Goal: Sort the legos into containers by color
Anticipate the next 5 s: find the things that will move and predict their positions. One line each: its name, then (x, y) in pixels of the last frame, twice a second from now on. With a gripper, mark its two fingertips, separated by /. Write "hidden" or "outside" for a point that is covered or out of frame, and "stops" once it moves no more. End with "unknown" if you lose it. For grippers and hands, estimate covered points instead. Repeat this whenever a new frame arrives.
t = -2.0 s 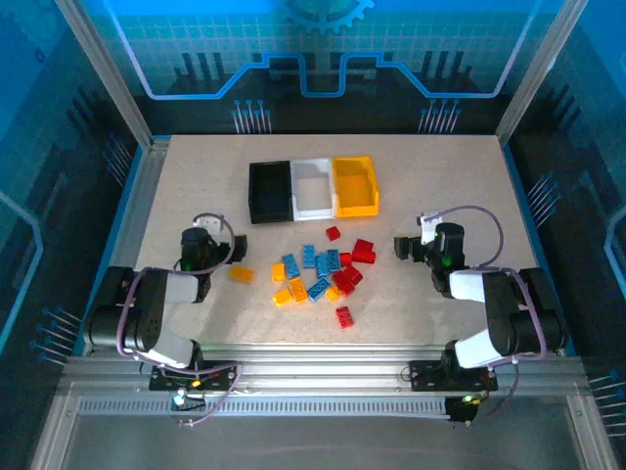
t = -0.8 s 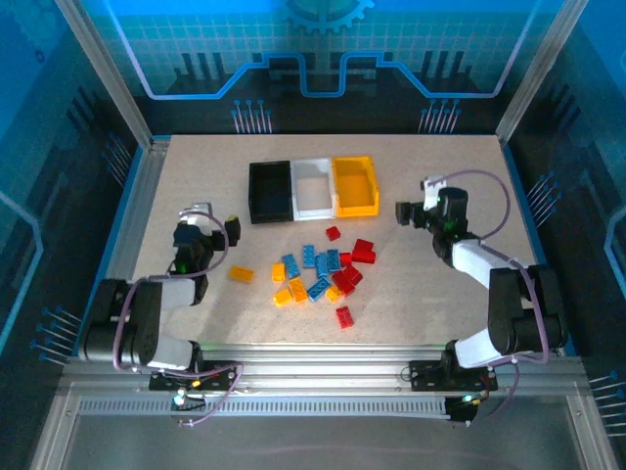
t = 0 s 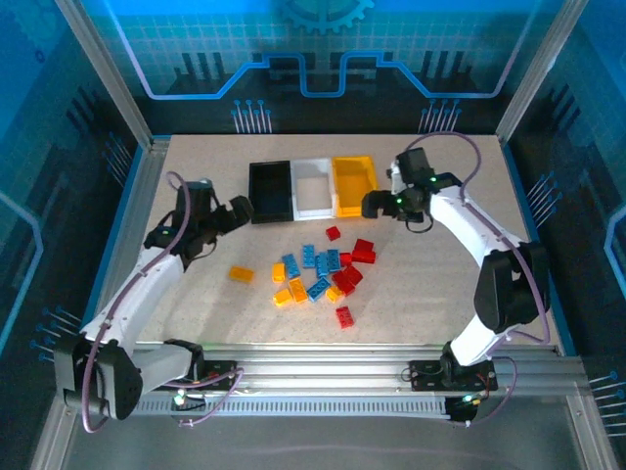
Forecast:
long red lego brick: (363, 257) (363, 257) (363, 257) (365, 257) (370, 258) (372, 258) (373, 258) (375, 259) (376, 254) (359, 207) (352, 191)
robot's left gripper: (213, 222)/(244, 207) (242, 252)/(270, 237) (243, 264)/(270, 250) (243, 267)/(270, 252) (245, 265)/(272, 249) (245, 264)/(272, 248) (245, 268)/(272, 251) stops
robot's right gripper: (367, 212)/(398, 215) (342, 263)/(372, 262) (350, 270)/(378, 271) (349, 257)/(376, 259) (356, 255)/(380, 258) (361, 259)/(387, 262) (358, 256)/(384, 257) (362, 259)/(384, 259) (369, 260)/(390, 261) (350, 196)/(370, 201) (340, 184)/(359, 191)

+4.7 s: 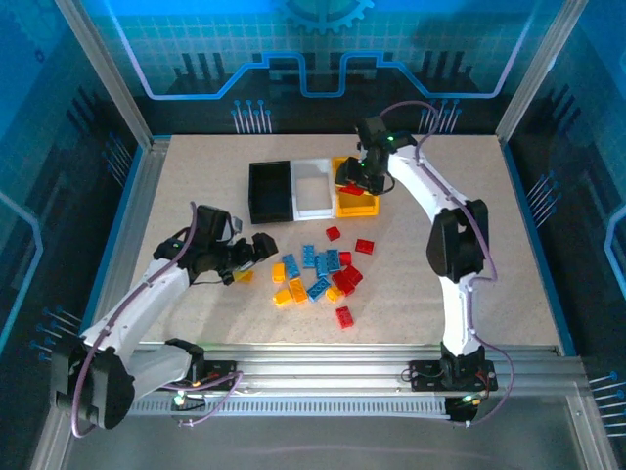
red lego brick: (364, 247) (364, 247) (364, 247) (364, 247) (364, 247) (364, 247) (365, 246) (366, 227) (360, 200) stops
robot's left gripper: (249, 270)/(275, 252) (246, 273)/(272, 255) (247, 272)/(274, 255) (253, 271)/(279, 255) (251, 274)/(278, 259) (250, 276)/(277, 260) (249, 277)/(276, 261) (249, 275)/(277, 260) (244, 277)/(272, 261) (227, 280)/(254, 259) (224, 290)/(253, 270)
robot's right gripper: (341, 185)/(360, 191) (340, 181)/(362, 189) (349, 191)/(375, 196) (355, 248)/(385, 248) (352, 248)/(379, 250) (355, 247)/(378, 249) (358, 245)/(374, 247) (360, 235)/(376, 237) (350, 185)/(365, 189) (346, 185)/(367, 190) (341, 202)/(366, 205)

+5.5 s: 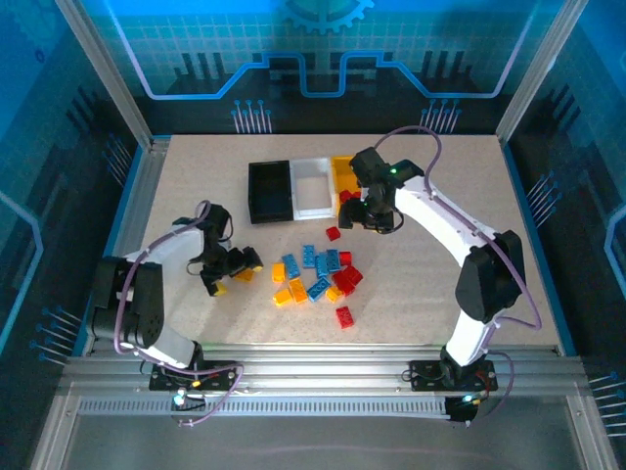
long yellow lego brick: (241, 274) (243, 272) (248, 273) (246, 274) (246, 274) (249, 256) (255, 226) (272, 196) hidden hidden hidden
robot's left gripper: (227, 289)/(256, 271) (235, 273)/(260, 258) (246, 269)/(270, 259) (237, 281)/(259, 275) (238, 282)/(255, 278) (245, 276)/(254, 274) (255, 217)/(263, 214) (272, 193)/(281, 190) (269, 198)/(284, 193) (270, 246)/(288, 243) (265, 276)/(287, 273)
robot's right gripper: (346, 227)/(372, 229) (351, 230)/(376, 233) (350, 229)/(372, 232) (345, 233)/(365, 235) (342, 236)/(361, 238) (347, 240)/(365, 242) (356, 249)/(376, 251) (365, 256)/(387, 258) (362, 259)/(385, 260) (356, 261)/(379, 262) (347, 271)/(370, 271)

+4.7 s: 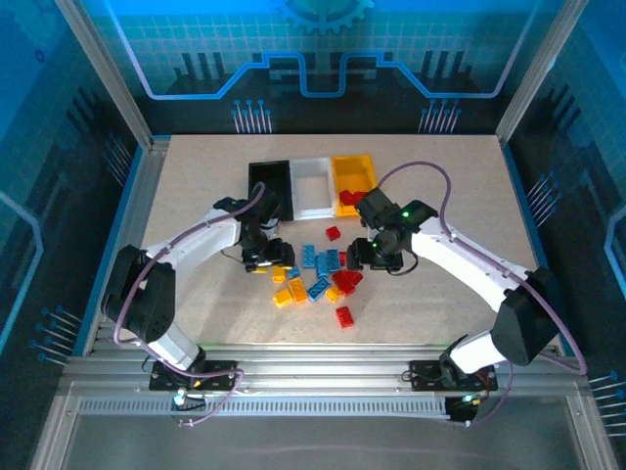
yellow lego brick: (278, 272) (278, 272) (277, 271) (275, 270) (274, 269) (274, 249) (274, 223) (274, 197) hidden (274, 206) (274, 206)
robot's left gripper: (267, 270)/(288, 267) (267, 275)/(289, 273) (268, 277)/(282, 276) (265, 278)/(285, 277) (269, 278)/(283, 278) (271, 272)/(281, 271) (262, 198)/(273, 196) (268, 199)/(280, 197) (265, 204)/(282, 202) (266, 277)/(288, 282) (278, 281)/(292, 299)
robot's right gripper: (353, 267)/(376, 268) (346, 272)/(369, 272) (347, 272)/(368, 273) (347, 273)/(368, 273) (348, 273)/(368, 273) (351, 272)/(371, 271) (358, 274)/(379, 275) (365, 274)/(386, 275) (360, 273)/(382, 274) (345, 276)/(368, 275) (345, 280)/(368, 279)

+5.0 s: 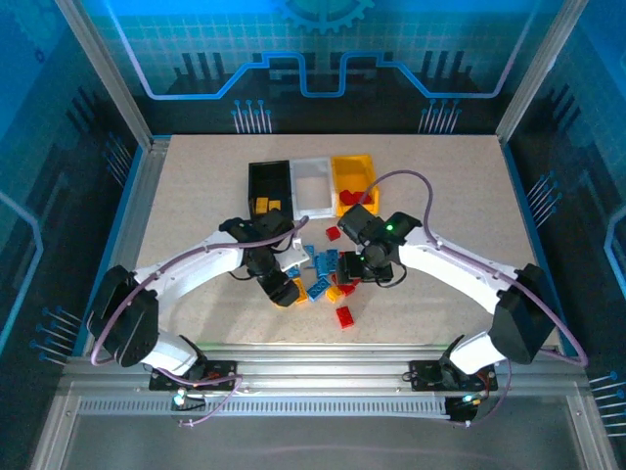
yellow lego brick: (283, 297) hidden hidden hidden hidden hidden hidden (276, 240) (279, 247) stops
robot's left gripper: (278, 281)/(291, 299) (281, 285)/(291, 304) (277, 288)/(287, 305) (276, 287)/(283, 300) (273, 282)/(279, 291) (264, 219)/(275, 224) (272, 196)/(284, 200) (263, 192)/(282, 196) (262, 241)/(288, 248) (264, 252)/(291, 256) (268, 250)/(290, 252)
robot's right gripper: (345, 280)/(369, 279) (353, 282)/(377, 281) (355, 279)/(379, 279) (355, 279)/(379, 279) (355, 279)/(379, 279) (352, 274)/(376, 274) (351, 267)/(375, 266) (336, 266)/(360, 264) (321, 267)/(344, 263) (326, 270)/(350, 267) (328, 272)/(351, 268)

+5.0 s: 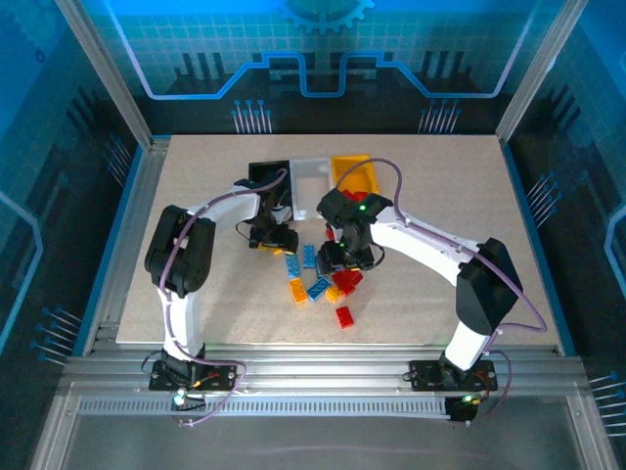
yellow lego brick: (279, 247) (281, 247) (282, 247) (282, 247) (282, 247) (282, 248) (278, 247) (275, 245) (270, 192) (265, 184) (263, 182)
robot's left gripper: (268, 250)/(290, 252) (272, 248)/(286, 250) (268, 247)/(284, 248) (267, 242)/(293, 242) (269, 248)/(294, 246) (267, 254)/(290, 253) (268, 252)/(287, 250) (269, 250)/(283, 250) (270, 197)/(286, 195) (259, 188)/(280, 184) (250, 196)/(281, 188)
robot's right gripper: (328, 272)/(351, 268) (329, 274)/(352, 270) (331, 276)/(354, 273) (330, 277)/(354, 273) (340, 280)/(363, 278) (345, 280)/(368, 279) (346, 280)/(369, 278) (346, 280)/(369, 278) (347, 278)/(370, 277) (350, 274)/(373, 274) (329, 273)/(353, 269)

